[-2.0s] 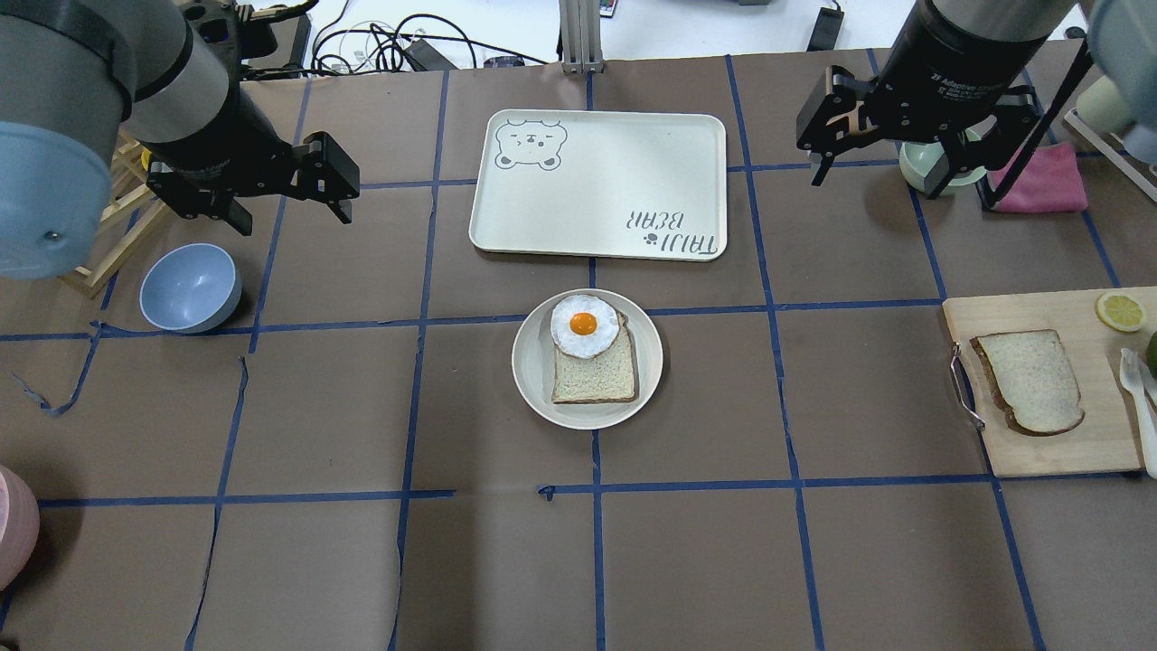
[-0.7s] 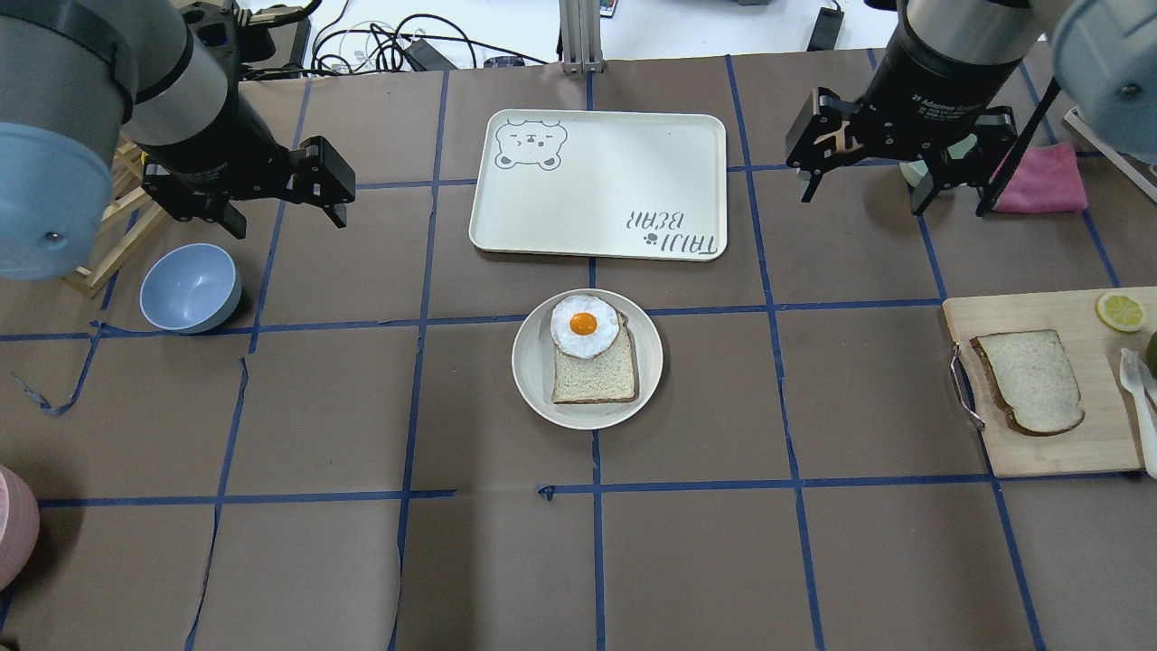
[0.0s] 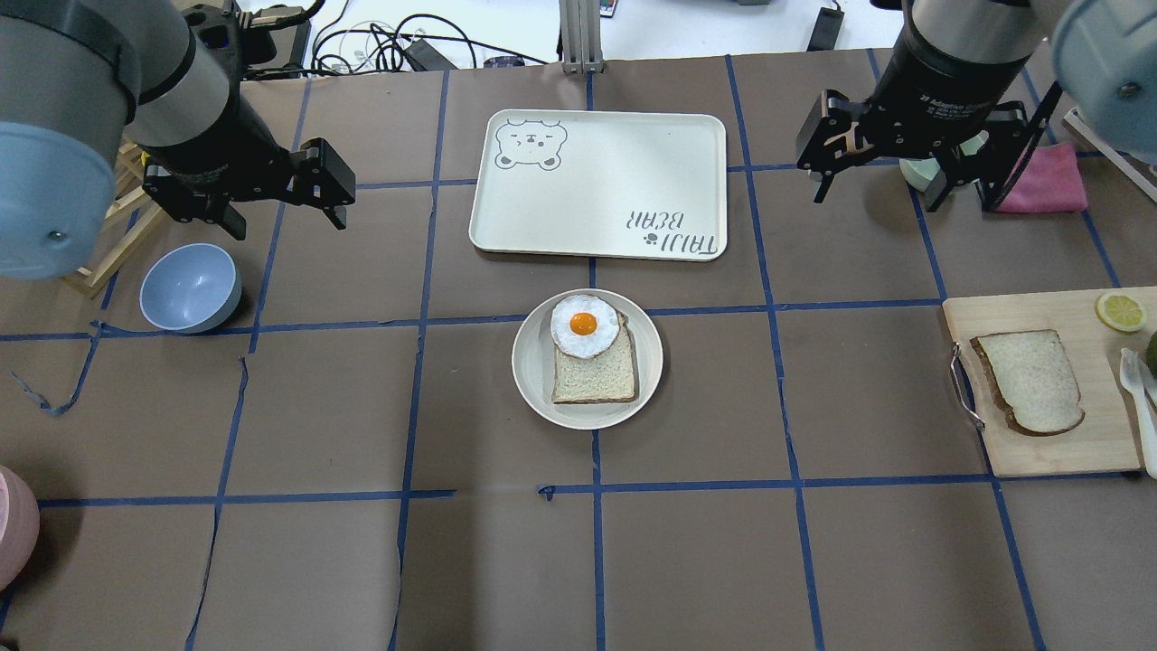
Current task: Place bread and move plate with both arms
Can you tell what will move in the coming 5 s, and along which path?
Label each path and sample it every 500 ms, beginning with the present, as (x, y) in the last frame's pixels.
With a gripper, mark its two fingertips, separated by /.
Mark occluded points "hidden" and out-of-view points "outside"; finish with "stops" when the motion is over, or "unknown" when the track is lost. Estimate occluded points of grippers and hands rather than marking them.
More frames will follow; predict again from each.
robot's left gripper: (247, 232)/(339, 222) (250, 231)/(341, 220) (246, 246)/(336, 236) (236, 262)/(326, 253) stops
robot's right gripper: (821, 193)/(922, 202) (823, 185)/(924, 190) (884, 249)/(974, 248) (949, 324)/(1013, 321) (966, 360)/(1017, 355) (976, 371)/(1014, 366) (986, 386)/(1017, 383) (998, 386)/(1006, 385) (1004, 381)/(1009, 381) (1008, 380)/(1008, 380) (1024, 356)/(1025, 355)

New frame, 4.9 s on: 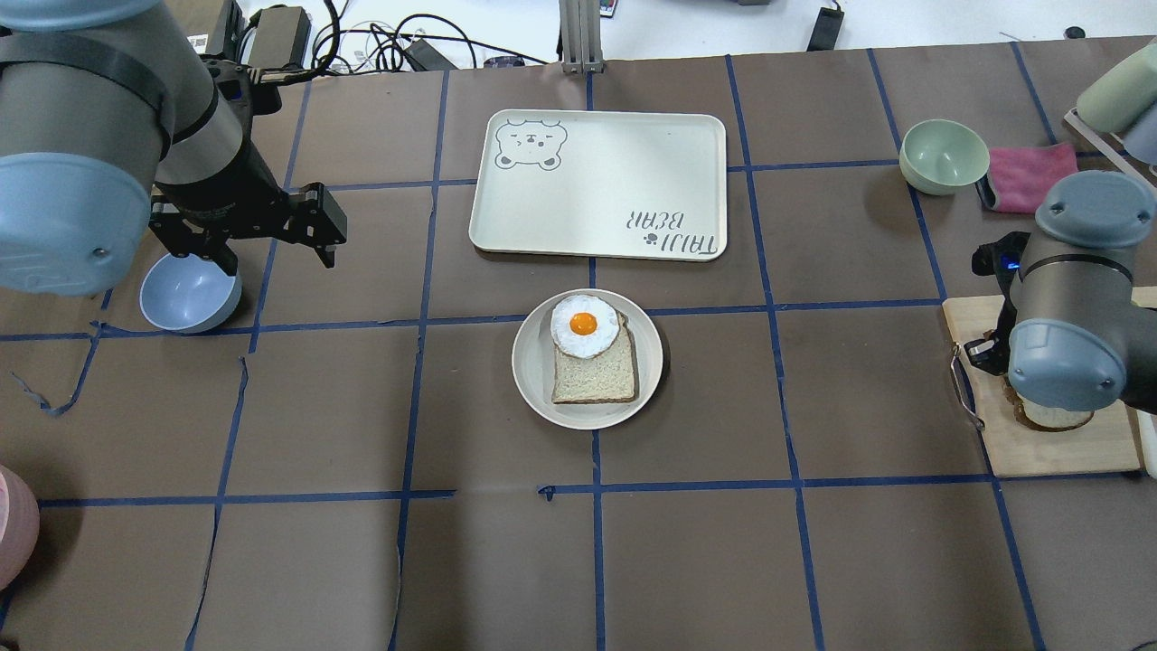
bread slice with dark crust: (1045, 380) (1036, 369) (1006, 339) (851, 347) (705, 353) (656, 349) (638, 346) (620, 342) (606, 345) (591, 345) (588, 345)
robot's left gripper: (238, 269)/(327, 261) (238, 269)/(327, 261) (242, 278)/(330, 270) (243, 282)/(331, 274) (243, 283)/(331, 275) stops
robot's right gripper: (1018, 363)/(1019, 363) (1038, 344)/(1039, 344) (1025, 309)/(1026, 309) (863, 298)/(863, 298) (679, 318)/(680, 318) (630, 310)/(631, 310) (624, 315)/(625, 315) (607, 317)/(607, 317) (579, 332)/(580, 332) (564, 309)/(592, 314) (636, 245)/(710, 254)

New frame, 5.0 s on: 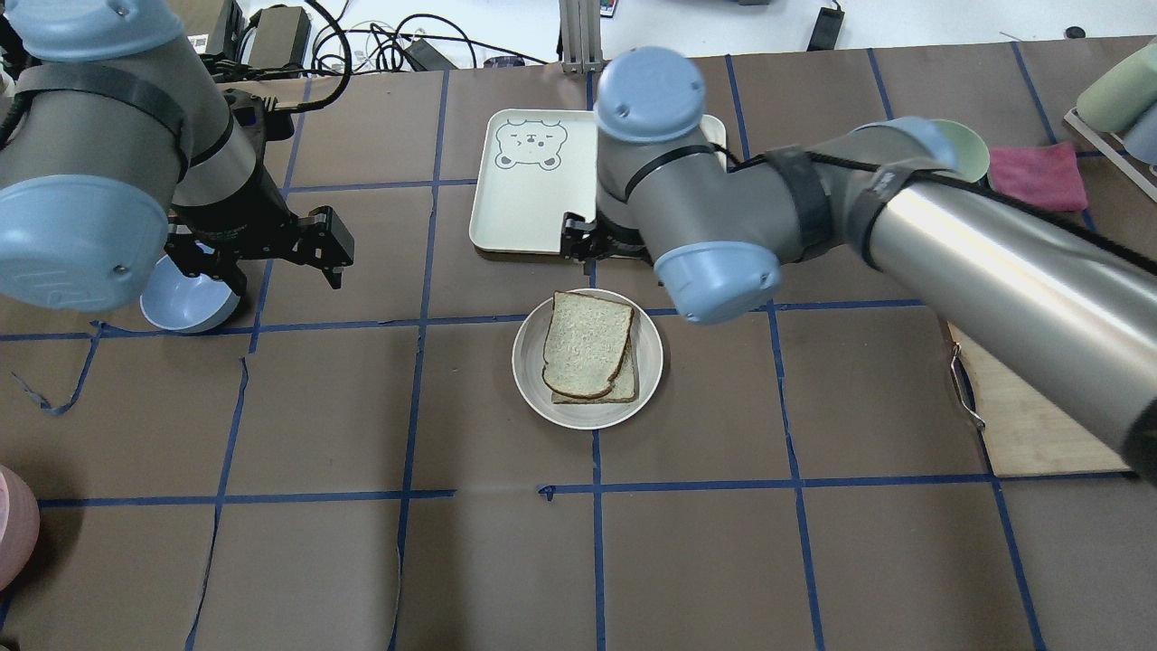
bread slice with dark crust: (588, 345) (588, 345) (588, 345) (588, 345) (588, 345) (588, 345) (588, 344) (589, 339) (591, 334) (591, 279) (591, 196)
round white plate: (588, 358) (588, 358) (588, 358) (588, 358) (588, 358) (588, 358) (588, 357) (589, 352) (591, 347) (591, 292) (590, 210)
square pale bread slice: (595, 362) (595, 362) (595, 362) (595, 362) (595, 362) (595, 362) (595, 360) (597, 355) (598, 349) (598, 294) (597, 212)
robot's left gripper: (249, 289)/(336, 282) (259, 266)/(342, 258) (308, 267)/(383, 257) (411, 280)/(476, 269) (458, 307)/(521, 299) (491, 330)/(531, 328) (496, 343)/(528, 343) (502, 352)/(525, 352) (517, 341)/(520, 341) (519, 285)/(522, 285) (509, 219)/(512, 218)
robot's right gripper: (646, 242)/(720, 250) (729, 189)/(819, 192) (755, 169)/(853, 166) (770, 169)/(868, 158) (775, 153)/(873, 138) (773, 142)/(871, 127) (771, 145)/(869, 131) (770, 149)/(868, 135) stops

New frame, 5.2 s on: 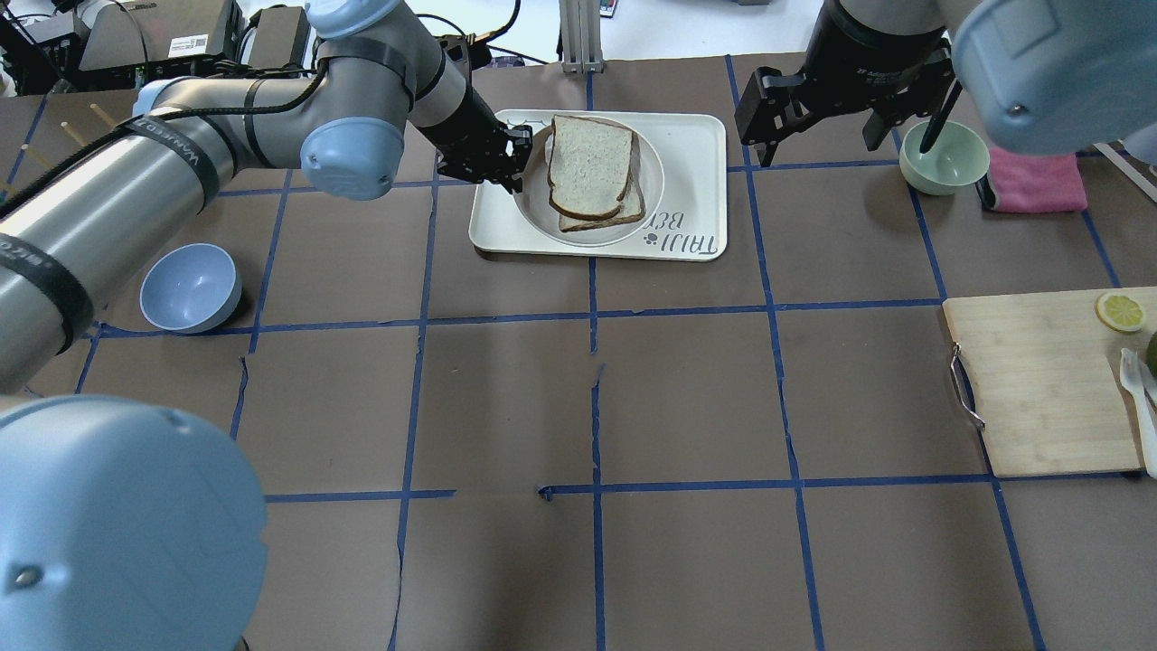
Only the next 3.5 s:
bread slice with dark crust: (591, 166) (602, 137) (604, 150) stops
round white plate: (589, 181) (601, 150) (604, 159) stops
square pale bread slice: (597, 183) (606, 152) (607, 163) stops
robot's left gripper: (513, 189)/(516, 188) (529, 153)/(531, 153) (534, 165)/(536, 165) (515, 155)/(545, 144) (437, 126)/(496, 108) (328, 120)/(404, 109) (272, 160)/(357, 146) (268, 206)/(354, 192)
robot's right gripper: (767, 155)/(865, 141) (767, 155)/(865, 142) (767, 156)/(864, 142) (766, 157)/(863, 143) (765, 158)/(862, 145) (766, 159)/(862, 146) (772, 147)/(870, 140) (775, 132)/(874, 125)

